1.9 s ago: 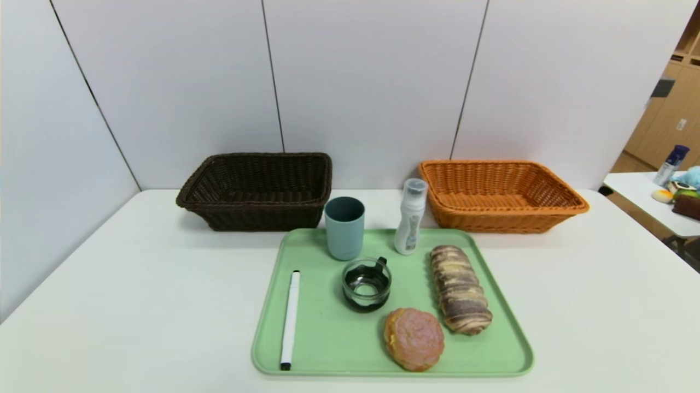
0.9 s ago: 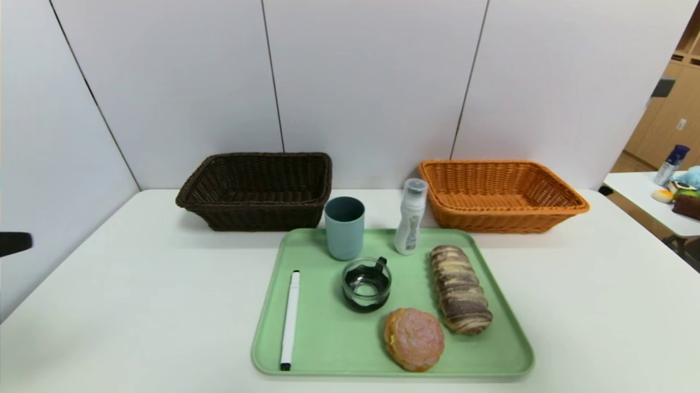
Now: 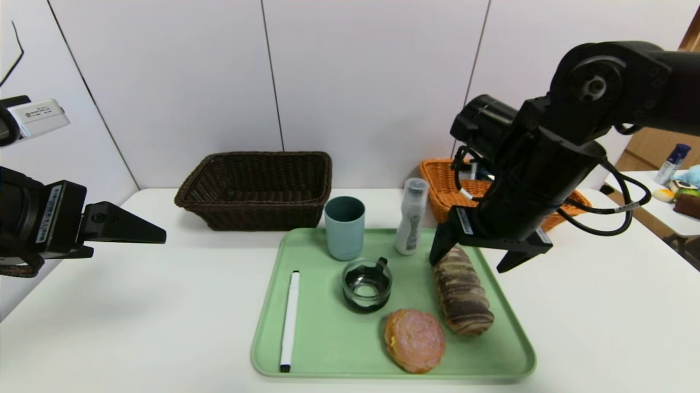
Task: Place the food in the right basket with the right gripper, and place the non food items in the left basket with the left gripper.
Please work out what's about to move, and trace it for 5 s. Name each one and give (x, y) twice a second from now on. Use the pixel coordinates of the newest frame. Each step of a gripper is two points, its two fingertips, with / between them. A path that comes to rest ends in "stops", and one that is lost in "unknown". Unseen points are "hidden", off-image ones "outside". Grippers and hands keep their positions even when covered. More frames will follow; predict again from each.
striped long bread roll: (460, 289) (460, 289) (460, 289) (461, 290) (461, 291) (482, 283) (517, 178) (505, 127) (496, 140) (497, 169) (494, 184)
robot's left gripper: (89, 251)/(157, 236) (84, 251)/(152, 236) (83, 251)/(151, 236) (80, 253)/(148, 238) (73, 251)/(142, 236) (66, 250)/(135, 234) (67, 253)/(136, 237) (64, 256)/(133, 240) (63, 268)/(133, 252) (68, 269)/(137, 254) (69, 272)/(138, 257)
robot's right gripper: (440, 261)/(500, 265) (444, 287)/(505, 287) (438, 287)/(496, 290) (438, 292)/(489, 294) (462, 298)/(465, 298) (478, 291)/(480, 291) (527, 208)/(529, 209) (508, 102)/(509, 104) (494, 140)/(494, 142) (499, 158)/(500, 165) (491, 156)/(497, 184)

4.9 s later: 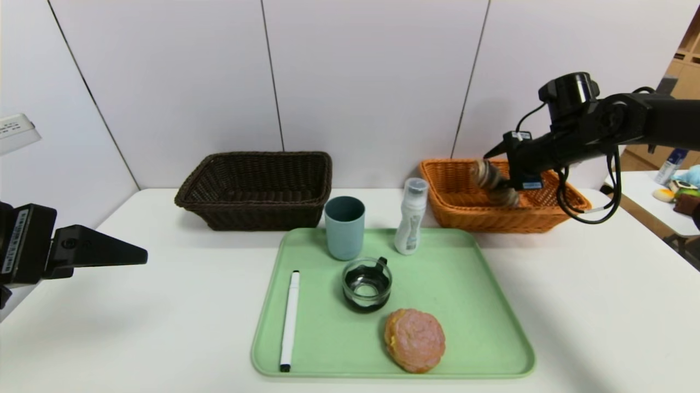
striped long bread roll: (494, 183) (494, 186) (486, 193) (476, 200) (476, 201) (476, 201) hidden hidden hidden hidden hidden
robot's left gripper: (68, 271)/(138, 256) (71, 275)/(140, 261) (70, 281)/(140, 267) (63, 290)/(134, 276) (52, 311)/(124, 299) (51, 314)/(122, 304) (55, 315)/(126, 304) (59, 316)/(130, 305) stops
robot's right gripper: (491, 158)/(496, 183) (490, 153)/(498, 189) (487, 155)/(497, 195) (473, 109)/(488, 163) (470, 229)/(544, 266) (473, 335)/(544, 315) (416, 342)/(485, 321) (396, 345)/(462, 327) (385, 348)/(448, 331) (381, 350)/(443, 335) (394, 347)/(434, 337)

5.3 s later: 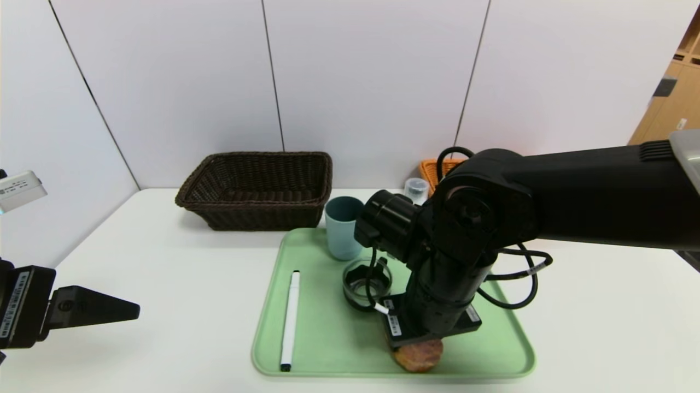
round pink-topped bun: (415, 340) (445, 314) (481, 282) (512, 190) (519, 159) (517, 164) (525, 186) (530, 197) stops
robot's left gripper: (58, 321)/(130, 310) (58, 320)/(130, 310) (57, 320)/(129, 309) (56, 320)/(128, 310) (56, 320)/(127, 310) (57, 322)/(129, 312) (59, 322)/(131, 312) (57, 317)/(129, 307) (77, 250)/(149, 231) (194, 260)/(273, 257) (255, 298)/(329, 302)
robot's right gripper: (399, 346)/(430, 338) (416, 322)/(446, 318) (462, 293)/(493, 292) (497, 201)/(527, 207) (513, 145)/(534, 154) (507, 161)/(530, 172) (502, 159)/(536, 174) (504, 148)/(544, 166) (509, 167)/(564, 186) (539, 239)/(604, 248) (556, 258)/(623, 266)

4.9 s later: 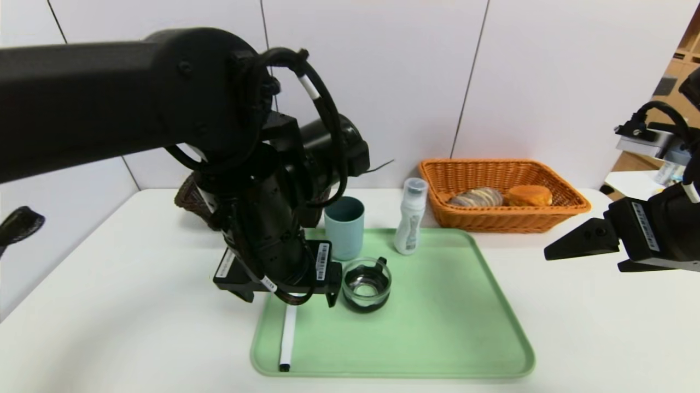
white marker pen: (291, 320) (291, 320) (291, 320) (291, 320) (291, 320) (291, 320) (293, 320) (300, 318) (299, 306) (286, 271) (266, 223)
robot's left gripper: (251, 293)/(326, 295) (261, 309)/(332, 311) (267, 319)/(336, 320) (268, 321)/(333, 319) (269, 326)/(333, 324) (274, 322)/(336, 321) (279, 323)/(330, 322) (300, 325)/(306, 324) (301, 319)/(306, 319) (281, 280)/(287, 278) (243, 153)/(247, 149)
robot's right gripper: (555, 255)/(622, 263) (559, 261)/(626, 269) (561, 263)/(629, 272) (563, 260)/(631, 270) (562, 261)/(629, 270) (565, 262)/(633, 270) (566, 269)/(634, 277) (570, 272)/(637, 278) (578, 275)/(644, 280) (585, 287)/(652, 291) (585, 292)/(652, 295)

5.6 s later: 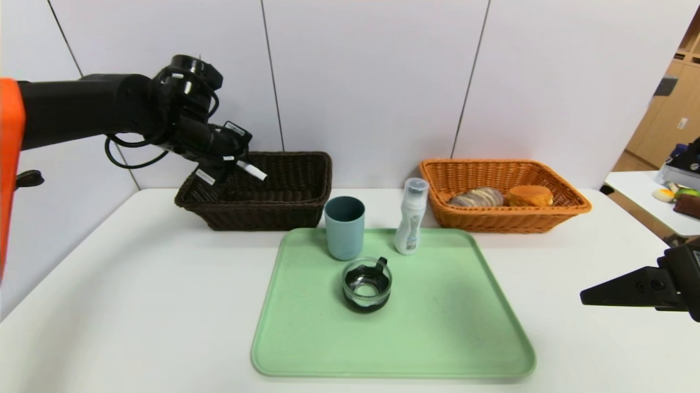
white marker pen: (242, 165) hidden hidden hidden hidden (255, 200) stops
glass cup with black handle: (366, 284) (366, 284) (366, 284) (366, 284) (366, 284) (366, 284) (366, 284) (366, 284) (367, 285) (376, 284) (375, 263)
robot's left gripper: (246, 165)/(249, 162) (241, 187)/(255, 165) (253, 183)/(289, 152) (255, 246)/(321, 228) (276, 265)/(341, 253) (290, 277)/(351, 270) (305, 279)/(364, 272) (315, 283)/(373, 277) (332, 285)/(359, 283) (346, 286)/(348, 286) (367, 277)/(370, 277)
robot's right gripper: (593, 300)/(660, 303) (594, 301)/(661, 304) (600, 314)/(667, 315) (588, 296)/(653, 300) (568, 286)/(632, 289) (560, 290)/(623, 294) (562, 298)/(625, 301) (563, 307)/(626, 309) (564, 309)/(627, 311) (564, 308)/(626, 310) (560, 315)/(621, 315)

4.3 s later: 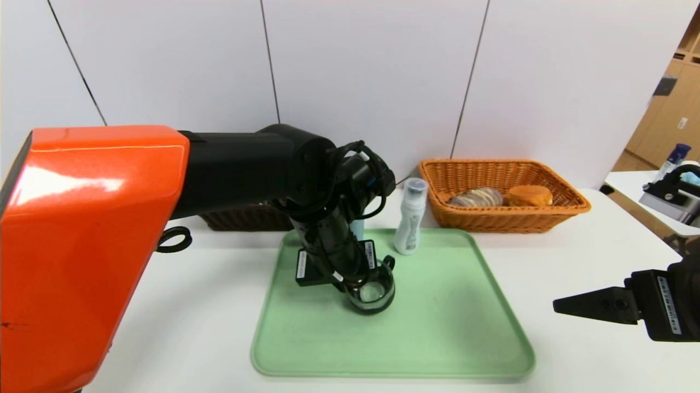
glass cup with black handle: (370, 287) (387, 279) (341, 227) (290, 171) (270, 156) (277, 177) (281, 190) hidden hidden (281, 190) (281, 190)
robot's left gripper: (345, 286)/(348, 286) (353, 280)/(356, 280) (366, 219)/(369, 218) (276, 133)/(278, 132) (245, 166)/(246, 165) (232, 180)/(251, 165) (215, 152)/(248, 126) (233, 185)/(287, 171) (273, 219)/(330, 210) (296, 246)/(353, 244) (309, 252)/(365, 255)
robot's right gripper: (564, 309)/(626, 310) (562, 313)/(623, 313) (559, 320)/(621, 319) (562, 328)/(624, 326) (562, 329)/(623, 327) (561, 332)/(622, 330) (562, 332)/(622, 330) (560, 317)/(619, 316) (550, 262)/(612, 264) (545, 275)/(606, 277) (542, 281)/(603, 282)

